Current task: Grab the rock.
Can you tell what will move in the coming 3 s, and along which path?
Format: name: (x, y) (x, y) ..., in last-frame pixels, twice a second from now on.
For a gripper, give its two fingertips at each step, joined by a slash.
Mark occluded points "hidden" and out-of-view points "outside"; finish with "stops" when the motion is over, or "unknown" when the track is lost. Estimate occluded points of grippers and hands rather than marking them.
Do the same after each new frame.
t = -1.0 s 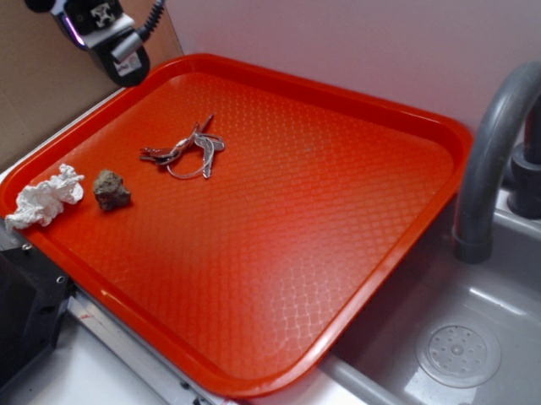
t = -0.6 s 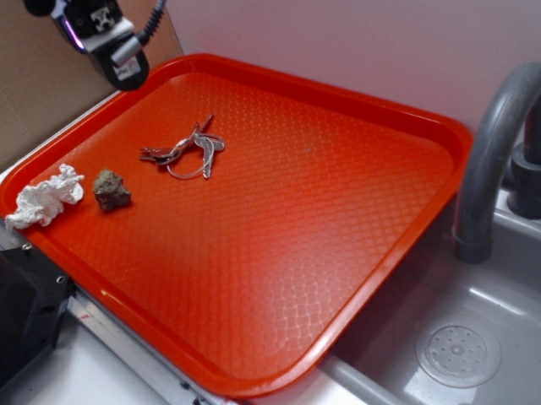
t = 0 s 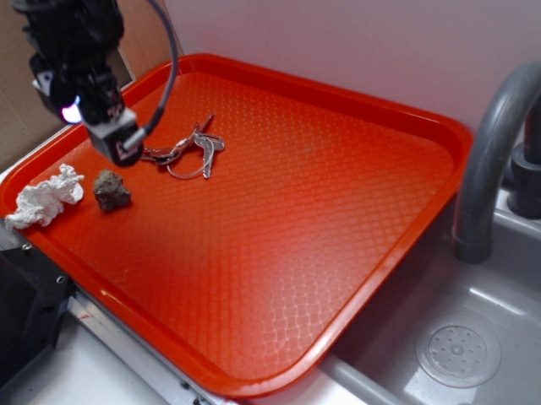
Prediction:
brown rock: (111, 191) (110, 191) (108, 190) (100, 194) (97, 188) (99, 157) (128, 105)
robot's right gripper: (90, 111)/(131, 143) (101, 143)/(138, 173) (112, 166)/(144, 199) (109, 174)/(141, 205) (103, 177)/(127, 199) (113, 145)/(132, 167) (152, 57)/(171, 84)

